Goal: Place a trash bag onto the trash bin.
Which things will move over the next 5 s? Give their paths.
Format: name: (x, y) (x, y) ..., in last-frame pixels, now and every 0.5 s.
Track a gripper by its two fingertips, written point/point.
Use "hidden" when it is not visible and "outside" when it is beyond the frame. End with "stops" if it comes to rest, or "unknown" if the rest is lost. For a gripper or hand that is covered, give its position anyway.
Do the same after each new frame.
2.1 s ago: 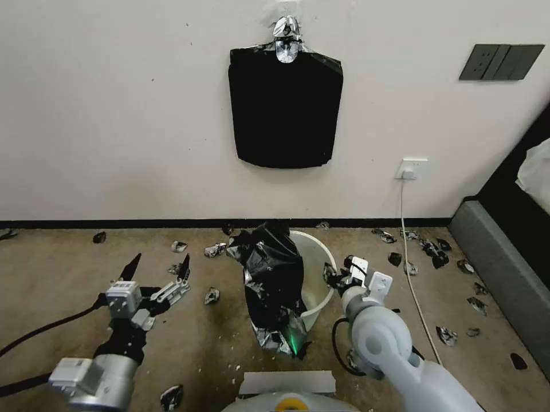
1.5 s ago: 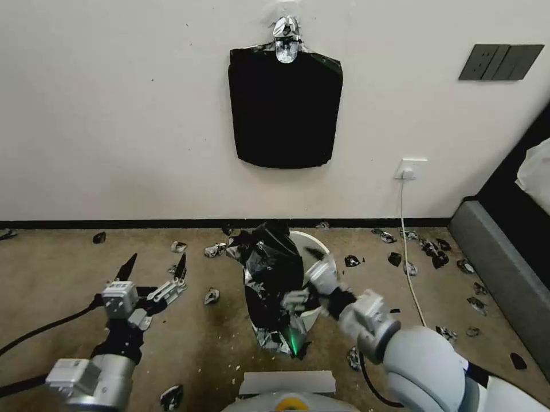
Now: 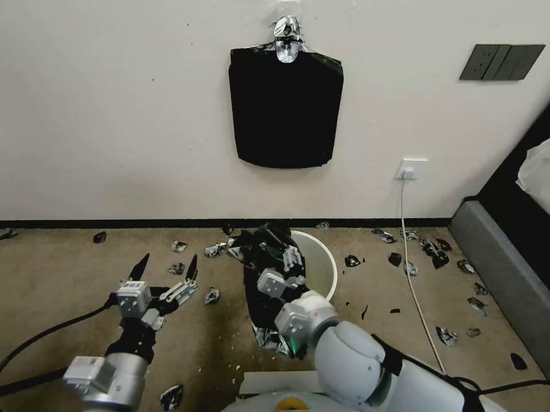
black trash bag: (271, 286) (271, 286) (271, 286) (272, 286) (273, 286) (273, 286) (273, 284) (273, 283) (272, 273) (273, 255) (287, 228)
white trash bin: (291, 283) (291, 283) (291, 283) (291, 283) (291, 283) (291, 283) (291, 283) (293, 283) (292, 279) (290, 274) (294, 271)
robot's left gripper: (150, 258)/(197, 258) (158, 257)/(204, 259) (158, 257)/(204, 259) (183, 268)/(226, 273) (222, 277)/(259, 277) (237, 277)/(272, 277) (237, 278)/(272, 277) (249, 280)/(267, 279) (253, 279)/(254, 279) (250, 256)/(251, 256) (253, 238)/(254, 238)
robot's right gripper: (278, 242)/(260, 271) (274, 268)/(266, 279) (269, 270)/(260, 281) (277, 261)/(277, 261) (289, 262)/(289, 262) (287, 261)/(287, 262) (285, 262)/(285, 262) (286, 262)/(285, 262) (286, 262)/(286, 262) (305, 217)/(305, 217) (342, 202)/(342, 202)

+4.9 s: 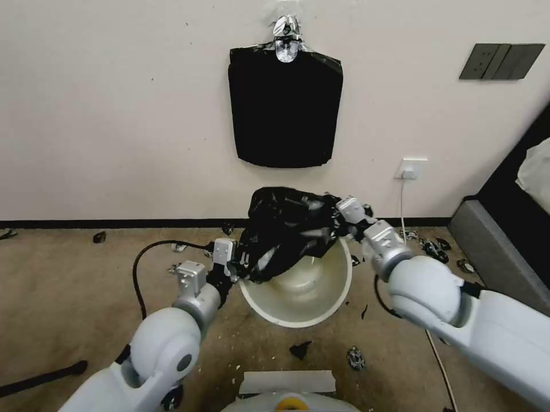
black trash bag: (285, 229) (294, 221) (270, 229) (260, 226) (256, 226) (259, 228) (262, 231) (262, 232) (266, 244) (269, 251) (274, 256)
white trash bin: (295, 274) (290, 258) (267, 256) (256, 251) (251, 250) (253, 255) (256, 257) (257, 254) (263, 257) (269, 262) (275, 268)
robot's left gripper: (253, 243)/(254, 244) (248, 220)/(249, 220) (221, 220)/(222, 220) (215, 236)/(216, 236) (207, 240)/(208, 239) (211, 240)/(212, 240) (215, 241)/(216, 241) (215, 238)/(216, 238) (221, 244)/(222, 244) (225, 250)/(226, 249) (230, 258)/(231, 257)
robot's right gripper: (331, 197)/(331, 197) (346, 227)/(346, 227) (315, 253)/(315, 254) (330, 220)/(317, 227) (355, 199)/(321, 216) (301, 239)/(278, 280) (289, 255)/(282, 271) (281, 280)/(281, 280) (262, 321)/(262, 321) (273, 323)/(273, 323) (273, 317)/(273, 318)

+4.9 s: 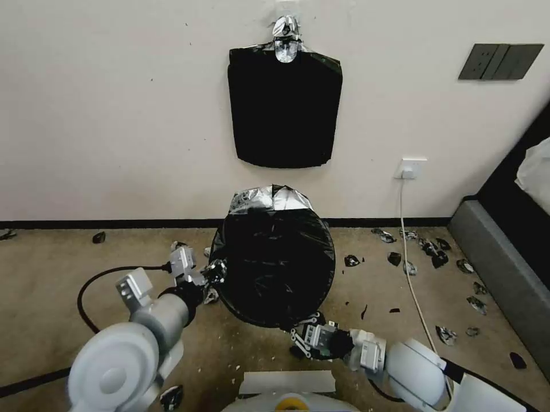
black trash bag: (274, 256) (274, 256) (266, 245) (269, 254) (272, 262) (276, 271) (280, 275) (284, 279) (287, 283) (289, 283) (300, 282)
white trash bin: (275, 268) (275, 267) (266, 257) (269, 264) (272, 271) (276, 278) (280, 282) (284, 287) (287, 291) (289, 290) (300, 291)
robot's left gripper: (230, 256)/(231, 256) (232, 261)/(233, 261) (225, 252)/(226, 252) (210, 243)/(211, 243) (220, 252)/(221, 252) (233, 259)/(234, 259) (238, 262)/(239, 262) (239, 265)/(240, 265) (242, 267)/(243, 267) (244, 259)/(245, 259) (256, 250)/(257, 251)
robot's right gripper: (274, 320)/(274, 320) (280, 304)/(280, 305) (275, 304)/(263, 326) (298, 292)/(273, 339) (328, 213)/(295, 253) (337, 206)/(307, 242) (339, 204)/(309, 239) (337, 197)/(306, 232) (322, 207)/(308, 226) (314, 222)/(314, 222) (328, 209)/(327, 209)

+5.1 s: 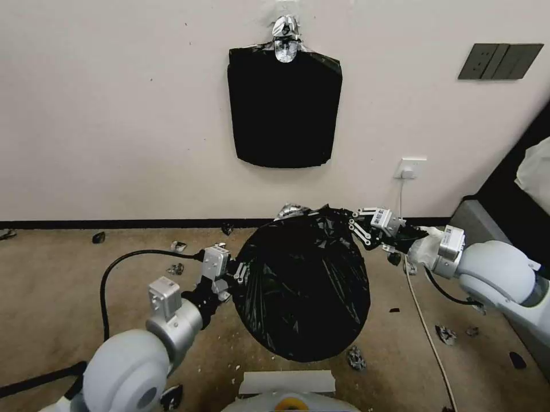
black trash bag: (302, 282) (304, 289) (298, 295) (295, 288) (290, 278) (286, 269) (282, 259) (284, 263) (287, 267) (290, 270) (291, 274)
white trash bin: (302, 291) (304, 294) (298, 299) (294, 291) (290, 282) (286, 273) (282, 264) (284, 268) (287, 271) (290, 275) (291, 277)
robot's left gripper: (258, 250)/(259, 250) (260, 249)/(261, 249) (256, 252)/(257, 252) (251, 252)/(252, 253) (234, 252)/(235, 252) (228, 246)/(229, 245) (239, 251)/(240, 251) (241, 253)/(242, 253) (243, 254)/(244, 254) stops
robot's right gripper: (330, 213)/(330, 213) (324, 220)/(324, 220) (337, 227)/(331, 243) (354, 210)/(339, 244) (378, 181)/(348, 206) (326, 215)/(308, 223) (294, 248)/(294, 248) (285, 250)/(285, 250) (287, 254)/(287, 254) (288, 251)/(288, 251) (288, 256)/(288, 256)

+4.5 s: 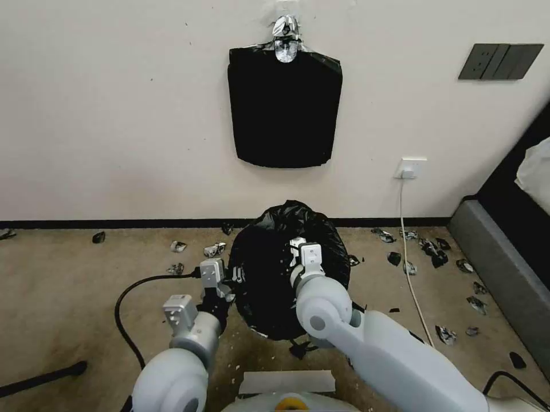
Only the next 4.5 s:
black trash bag: (290, 270) (291, 274) (292, 278) (294, 282) (295, 285) (294, 284) (289, 290) (287, 294) (288, 284) (289, 279)
white trash bin: (290, 275) (291, 277) (292, 280) (294, 283) (295, 285) (294, 285) (289, 291) (287, 294) (288, 288) (289, 283)
robot's left gripper: (243, 255)/(244, 255) (244, 257)/(245, 257) (245, 259)/(246, 259) (245, 260)/(246, 260) (246, 261)/(247, 261) (246, 263)/(247, 263) (246, 277)/(247, 277) (250, 291)/(251, 290) (247, 291)/(255, 288) (228, 267)/(258, 263)
robot's right gripper: (288, 251)/(288, 251) (288, 256)/(288, 256) (290, 255)/(290, 255) (292, 254)/(292, 254) (294, 255)/(294, 255) (288, 258)/(288, 258) (311, 265)/(295, 269) (331, 268)/(295, 277) (333, 265)/(296, 274) (334, 253)/(296, 260)

